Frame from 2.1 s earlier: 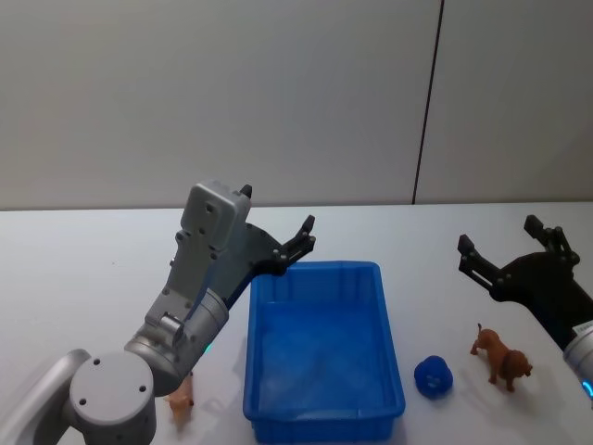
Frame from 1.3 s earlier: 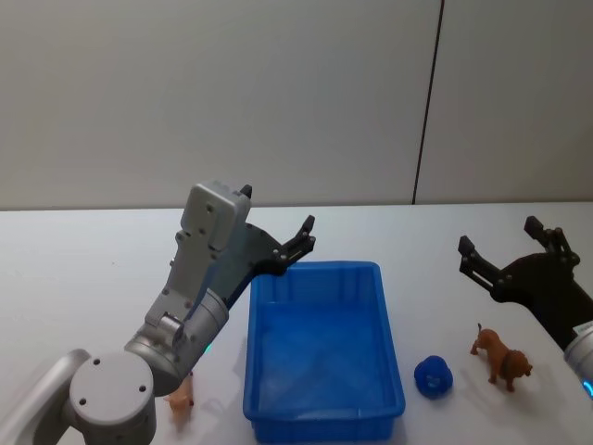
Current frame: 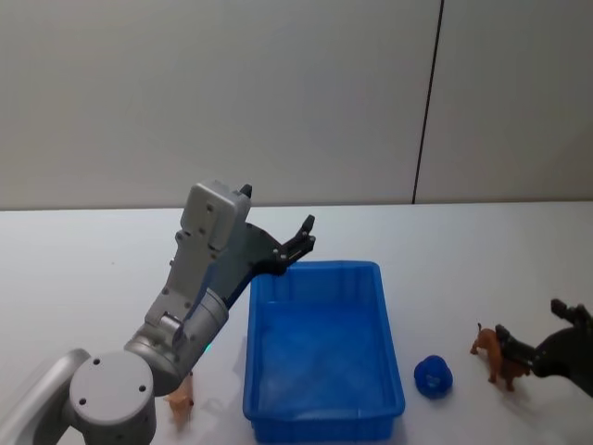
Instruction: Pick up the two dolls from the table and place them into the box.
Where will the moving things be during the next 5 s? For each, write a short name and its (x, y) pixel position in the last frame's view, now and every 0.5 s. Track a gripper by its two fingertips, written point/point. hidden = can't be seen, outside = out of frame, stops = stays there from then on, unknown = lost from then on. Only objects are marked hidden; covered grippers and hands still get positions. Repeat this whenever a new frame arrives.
brown toy lion: (501, 358) (501, 356) (501, 354) (498, 344) (476, 301) (408, 287) (324, 345) (315, 352) (309, 356) stops
robot's right gripper: (499, 329)/(551, 304) (484, 363)/(534, 338) (483, 374)/(519, 356) (488, 360)/(510, 349) (465, 312)/(488, 299) (399, 289)/(419, 272) (340, 313)/(373, 281) (360, 309)/(405, 270) (410, 329)/(456, 294) (428, 363)/(472, 329) (421, 373)/(465, 341)

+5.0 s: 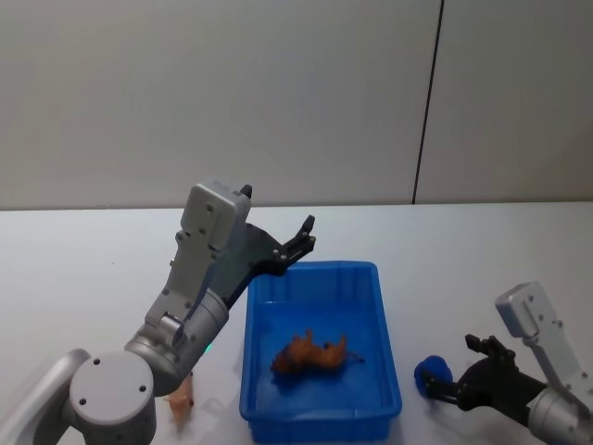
round blue toy: (433, 376) (435, 374) (435, 364) (423, 330) (384, 311) (331, 395) (352, 378) (360, 390) stops
robot's left gripper: (249, 184)/(309, 215) (249, 184)/(309, 215) (249, 184)/(309, 215) (249, 184)/(309, 215) (249, 184)/(309, 215) (249, 184)/(309, 215) (249, 184)/(309, 215) (249, 184)/(308, 215) (224, 201)/(285, 231) (180, 262)/(243, 288) (161, 317)/(224, 340)
robot's right gripper: (421, 373)/(465, 341) (419, 377)/(456, 350) (425, 373)/(445, 358) (419, 333)/(433, 323) (371, 295)/(382, 285) (322, 318)/(352, 287) (350, 311)/(393, 269) (402, 303)/(448, 265) (421, 302)/(467, 265) (427, 301)/(473, 265) (428, 301)/(475, 265)

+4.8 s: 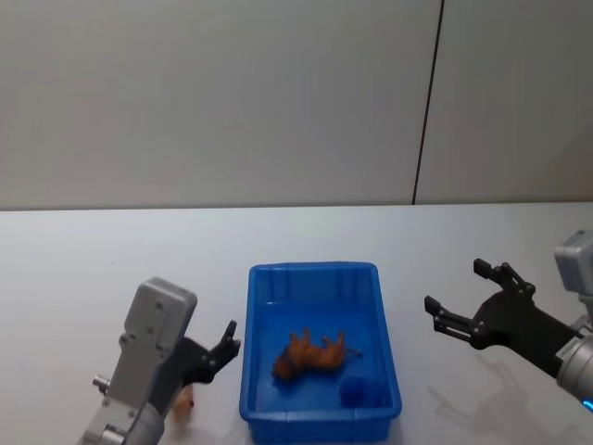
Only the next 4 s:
brown toy lion: (308, 357) (308, 357) (308, 357) (308, 357) (308, 357) (308, 357) (308, 357) (315, 367) (322, 376)
pink toy pig: (180, 383) (180, 383) (180, 383) (180, 383) (182, 382) (190, 379) (196, 353) (235, 337) (274, 322)
robot's left gripper: (166, 299)/(229, 323) (154, 339)/(215, 361) (148, 363)/(208, 383) (152, 363)/(211, 381) (167, 368)/(207, 381) (177, 375)/(200, 382) (184, 347)/(206, 355) (222, 273)/(245, 283) (268, 223)/(308, 247)

